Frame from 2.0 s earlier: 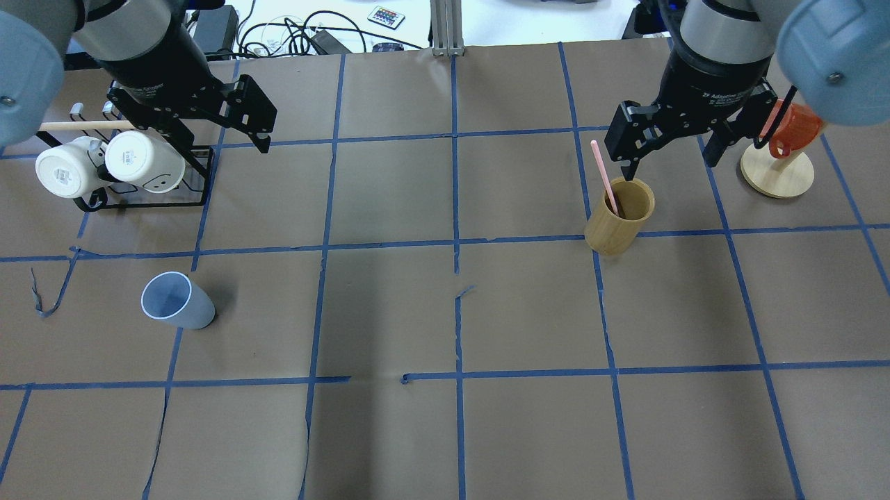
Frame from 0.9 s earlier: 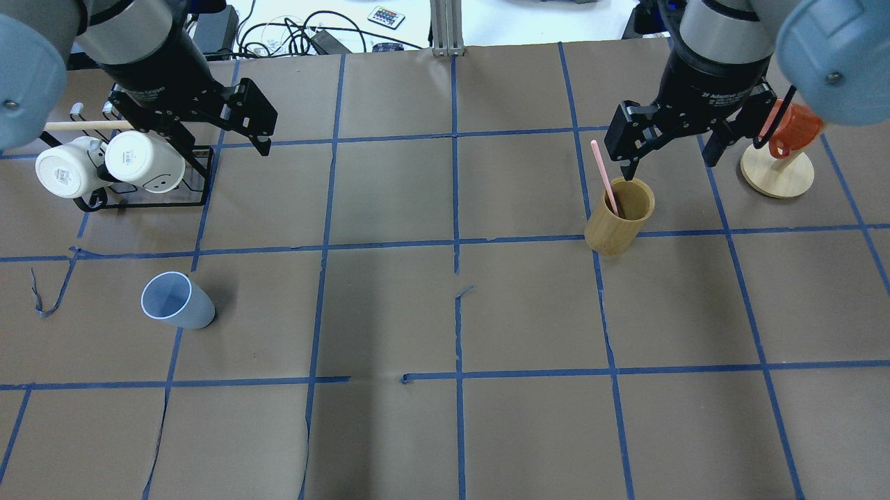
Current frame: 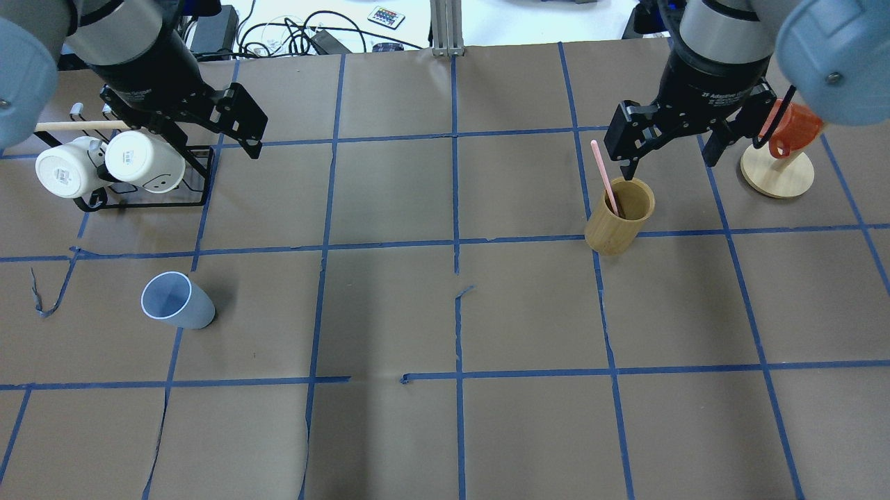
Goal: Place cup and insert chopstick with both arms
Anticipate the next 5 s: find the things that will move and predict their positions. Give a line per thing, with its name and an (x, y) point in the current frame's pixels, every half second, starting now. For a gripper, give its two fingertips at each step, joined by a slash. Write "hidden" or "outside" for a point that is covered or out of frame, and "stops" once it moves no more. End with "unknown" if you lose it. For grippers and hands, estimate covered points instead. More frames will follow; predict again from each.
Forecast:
light blue cup: (178, 300) (178, 300) (178, 300) (178, 300) (193, 296) (255, 282) (317, 268) (373, 254) (421, 241) (448, 228) (455, 227)
robot's left gripper: (185, 147)/(253, 152) (106, 178)/(167, 186) (83, 247)/(136, 252) (113, 281)/(161, 281) (141, 298)/(171, 298) (166, 293)/(168, 293) (254, 269)/(256, 269) (365, 253)/(368, 252) (407, 242)/(410, 242) (425, 231)/(428, 231) (430, 231)/(434, 231)
robot's right gripper: (629, 172)/(704, 161) (629, 172)/(704, 160) (629, 171)/(705, 160) (629, 168)/(704, 157) (623, 159)/(696, 148) (595, 149)/(661, 136) (573, 166)/(627, 141) (580, 168)/(623, 140) (585, 163)/(613, 144) (596, 154)/(601, 151) (599, 143)/(604, 140)

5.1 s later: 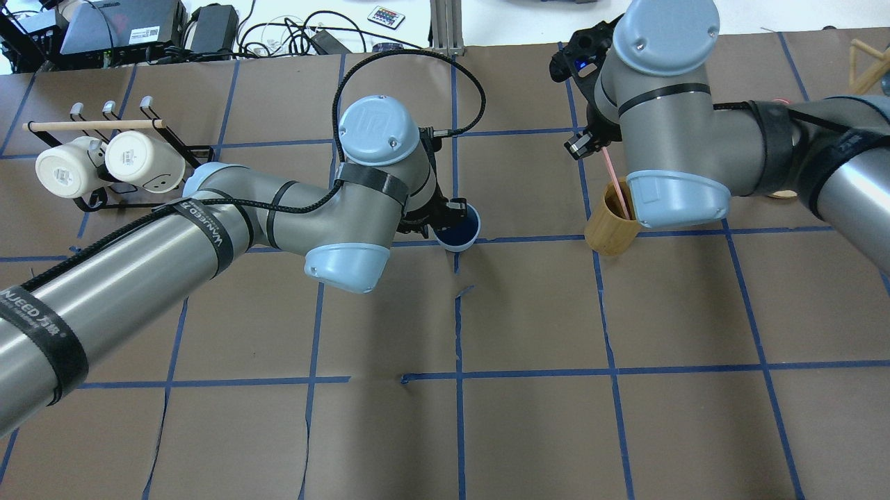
pink chopstick: (616, 183) (623, 167) (620, 142) (575, 134) (497, 140) (454, 146) (444, 148) (445, 152) (449, 155) (444, 175) (453, 179)
robot's left gripper: (428, 230)/(436, 229) (386, 201)/(434, 196) (267, 150)/(331, 155) (213, 140)/(283, 146) (203, 141)/(274, 142) (188, 155)/(260, 157) (175, 156)/(249, 158) (176, 151)/(251, 151) stops
robot's right gripper: (600, 141)/(605, 138) (606, 117)/(611, 114) (605, 94)/(610, 90) (565, 76)/(570, 72) (485, 84)/(491, 81) (441, 84)/(448, 82) (439, 94)/(445, 92) (441, 100)/(447, 99) (445, 103)/(451, 101) (434, 107)/(463, 99) (431, 111)/(494, 101)

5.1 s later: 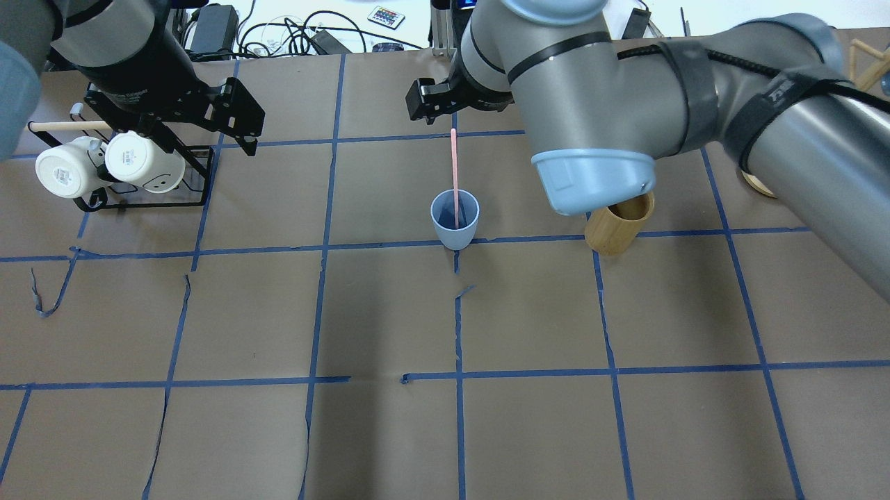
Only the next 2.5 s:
robot's left gripper: (176, 148)/(251, 149) (177, 148)/(252, 149) (213, 159)/(284, 156) (249, 160)/(317, 154) (266, 152)/(334, 147) (227, 136)/(299, 144)
robot's right gripper: (434, 113)/(498, 102) (515, 120)/(585, 115) (599, 161)/(677, 162) (605, 171)/(681, 171) (612, 186)/(686, 180) (628, 184)/(704, 177)

